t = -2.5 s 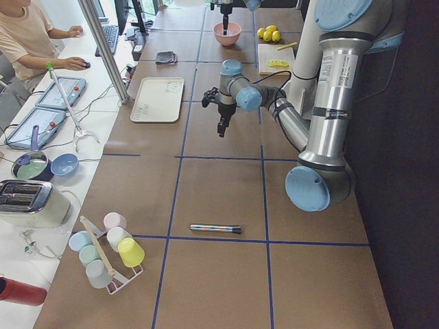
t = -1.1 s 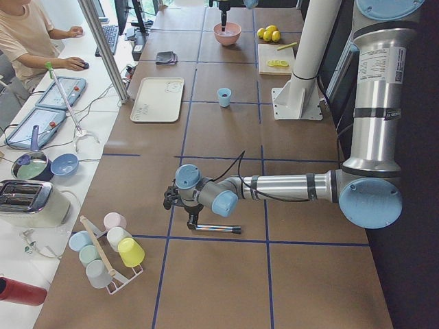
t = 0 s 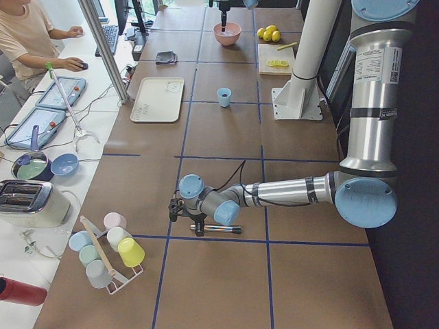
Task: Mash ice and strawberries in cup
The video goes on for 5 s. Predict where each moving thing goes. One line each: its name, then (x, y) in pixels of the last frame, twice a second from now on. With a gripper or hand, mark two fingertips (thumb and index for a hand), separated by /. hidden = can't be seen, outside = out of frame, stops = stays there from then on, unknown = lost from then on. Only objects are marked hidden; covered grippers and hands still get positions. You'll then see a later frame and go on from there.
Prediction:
steel muddler with black tip: (216, 228) (213, 212) (209, 196) (208, 170) (210, 131) (213, 91) (215, 67) (217, 72) (220, 77) (221, 80) (218, 81)
hand on the left: (78, 62)/(85, 64) (78, 62)/(85, 64) (78, 62)/(85, 64) (78, 62)/(85, 64) (78, 62)/(85, 64) (78, 62)/(85, 64) (77, 61)/(84, 62) (74, 58)/(80, 59) (71, 55)/(77, 55) (65, 53)/(70, 54) (58, 55)/(62, 58)
robot's left gripper: (202, 233)/(203, 217) (204, 229)/(204, 220) (200, 217)/(201, 211) (191, 161)/(194, 156) (196, 104)/(200, 100) (202, 66)/(206, 64) (210, 58)/(214, 56) (214, 64)/(218, 62) (214, 68)/(217, 67) (215, 72)/(219, 70) (217, 67)/(220, 65)

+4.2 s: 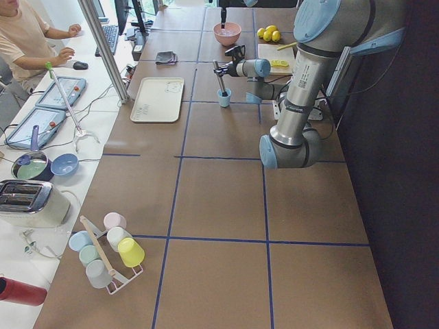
steel muddler with black tip: (221, 80) (221, 80) (214, 84) (205, 88) (196, 94) (192, 138) (199, 168) (208, 197) (215, 223) stops
reacher stick with green handle: (71, 110) (71, 110) (71, 110) (71, 110) (70, 109) (56, 84) hidden hidden hidden hidden hidden
hand on the left: (69, 53)/(75, 53) (61, 53)/(66, 56) (56, 57)/(60, 61) (50, 61)/(55, 66) (45, 64)/(49, 70) (30, 44)/(35, 50) outside outside outside outside outside
hand on the right: (77, 32)/(80, 30) (77, 32)/(81, 31) (68, 41)/(73, 40) (58, 52)/(63, 51) (49, 62)/(54, 61) (52, 57)/(57, 57) (49, 41)/(53, 41) (44, 24)/(49, 24) (40, 8)/(45, 8) outside outside
robot's left gripper: (215, 71)/(218, 69) (216, 72)/(219, 70) (216, 59)/(220, 57) (201, 58)/(205, 57) (188, 85)/(191, 84) (179, 134)/(182, 131) (192, 189)/(194, 185) (203, 215)/(205, 210) (202, 227)/(203, 222) (200, 225)/(201, 216) (188, 214)/(193, 196)
robot's right gripper: (224, 30)/(224, 25) (224, 30)/(224, 25) (224, 30)/(224, 25) (224, 30)/(224, 25) (224, 30)/(224, 25) (223, 30)/(223, 25) (223, 27)/(224, 22) (223, 18)/(224, 13) (223, 15)/(223, 11) stops

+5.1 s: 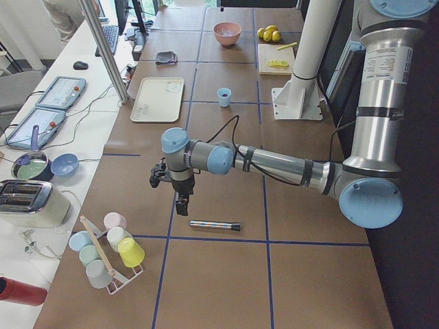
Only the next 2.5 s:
robot's left gripper: (185, 215)/(191, 195) (185, 227)/(190, 203) (188, 229)/(192, 204) (188, 230)/(193, 205) (197, 239)/(203, 214) (199, 241)/(205, 216)

